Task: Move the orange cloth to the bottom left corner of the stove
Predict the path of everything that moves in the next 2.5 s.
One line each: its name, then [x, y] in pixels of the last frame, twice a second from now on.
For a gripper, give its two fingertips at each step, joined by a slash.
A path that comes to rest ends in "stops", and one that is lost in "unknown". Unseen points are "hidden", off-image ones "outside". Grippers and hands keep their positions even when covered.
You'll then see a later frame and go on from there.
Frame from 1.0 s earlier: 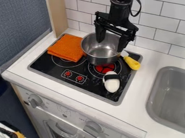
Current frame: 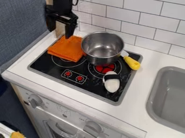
orange cloth: [67, 48] [67, 48] [67, 48] [56, 60] [49, 67] [48, 67]
black robot gripper: [51, 31]/[67, 38] [60, 39]/[74, 46] [60, 44]/[73, 49] [47, 55]/[60, 60] [39, 59]/[53, 65] [38, 53]/[54, 60]

